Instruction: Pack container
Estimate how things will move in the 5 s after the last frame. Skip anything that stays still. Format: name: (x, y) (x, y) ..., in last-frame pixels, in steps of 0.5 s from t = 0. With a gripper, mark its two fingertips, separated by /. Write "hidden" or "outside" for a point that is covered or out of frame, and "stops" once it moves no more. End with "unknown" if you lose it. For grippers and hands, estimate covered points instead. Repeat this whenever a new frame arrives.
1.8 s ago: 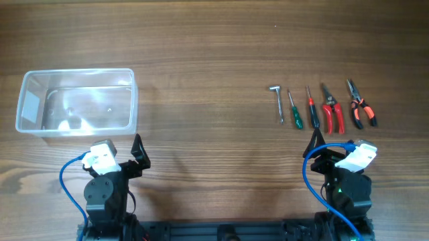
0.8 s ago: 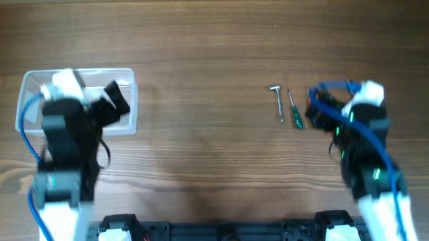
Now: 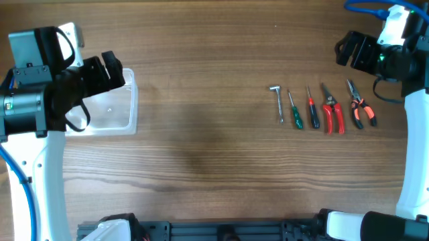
clear plastic container: (78, 102) (78, 102) (78, 102) (79, 102) (109, 101) (145, 100) (182, 99) (192, 98) (196, 96) stops
robot's left gripper: (82, 76)/(121, 65) (104, 86)/(136, 81) (134, 103)/(150, 102) (137, 103)/(141, 102) (141, 100)/(142, 100) (187, 103)/(187, 102) (241, 104)/(241, 104) (248, 94)/(250, 94) (248, 97)/(264, 95) (235, 80)/(242, 80) (168, 81)/(181, 80)
robot's right gripper: (337, 47)/(373, 58) (334, 49)/(369, 59) (330, 54)/(364, 64) (330, 54)/(364, 64) (330, 54)/(364, 64) (330, 54)/(364, 64) (330, 54)/(364, 64) (326, 54)/(360, 63) stops

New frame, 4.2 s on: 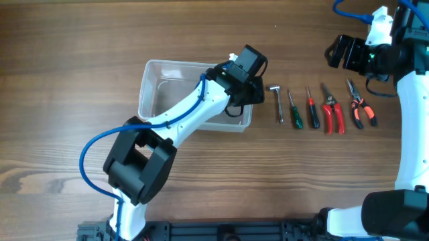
robot's left gripper: (249, 95)/(261, 94) (209, 69)/(211, 69) (142, 82)/(161, 79) (129, 84)/(142, 82) (137, 90)/(146, 90) (142, 100)/(145, 100) (127, 100)/(159, 99) (86, 86)/(122, 76) (19, 118)/(47, 89) stops
robot's right gripper: (326, 54)/(359, 63) (326, 53)/(359, 63) (327, 52)/(360, 61) (327, 51)/(360, 61) (328, 54)/(361, 64) (328, 54)/(361, 63) (328, 54)/(361, 63) (328, 53)/(362, 63) (357, 57)/(386, 65) (365, 84)/(395, 88) (361, 111)/(389, 111)

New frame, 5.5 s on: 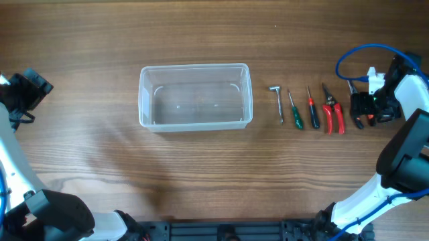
orange and black needle-nose pliers: (361, 106) (361, 106) (361, 106) (361, 106) (361, 106) (361, 106) (361, 106) (361, 106) (361, 106) (365, 107) (369, 96)
robot's right gripper: (352, 113)/(379, 114) (349, 110)/(376, 112) (346, 107)/(377, 112) (370, 109)/(397, 117) (368, 107)/(390, 114) (350, 105)/(370, 109) (353, 108)/(368, 110) (352, 110)/(366, 112) (350, 115)/(359, 117) (356, 117)/(359, 117) (360, 105)/(362, 106)

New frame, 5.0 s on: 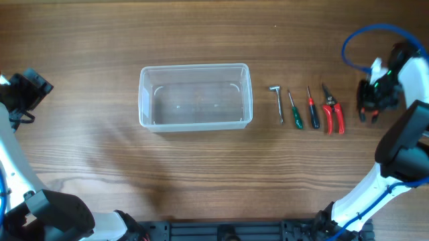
orange and black needle-nose pliers: (369, 96) (334, 30) (219, 72) (173, 92) (176, 95) (182, 98) stops
robot's right gripper: (360, 105)/(362, 106) (310, 49)/(313, 49) (186, 87)/(186, 84) (188, 101)/(188, 99) (187, 104)/(188, 87) (229, 41)/(247, 18) (353, 58)/(375, 62) (319, 106)/(335, 111) (320, 108)/(337, 111) (321, 113)/(336, 114) (324, 117)/(332, 118)

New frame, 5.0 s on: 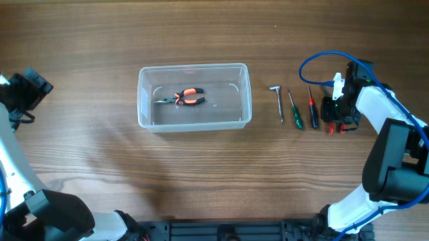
red-handled snips: (334, 110) (335, 110) (343, 57) (255, 73) (208, 94) (211, 92) (217, 88) stops
robot's right gripper: (324, 117)/(332, 118) (327, 117)/(330, 117) (333, 60)/(335, 60) (224, 82)/(225, 79) (219, 100)/(219, 98) (222, 100)/(223, 91) (225, 77)/(236, 56) (299, 68)/(325, 64) (303, 111)/(320, 113) (308, 115)/(321, 117) (313, 117)/(318, 118)

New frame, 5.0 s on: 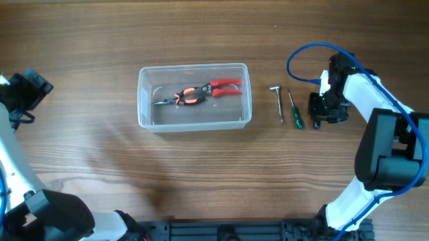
red and black screwdriver: (316, 110) (325, 52) (247, 59) (184, 99) (179, 114) (180, 117) stops
robot's right gripper: (313, 117)/(318, 118) (323, 82)/(328, 82) (229, 68)/(233, 62) (184, 112)/(184, 106) (183, 120)/(182, 112) (190, 104)/(194, 88) (320, 34)/(330, 32) (315, 93)/(324, 94) (312, 98)/(315, 98) (301, 95)/(323, 98) (295, 100)/(318, 99)

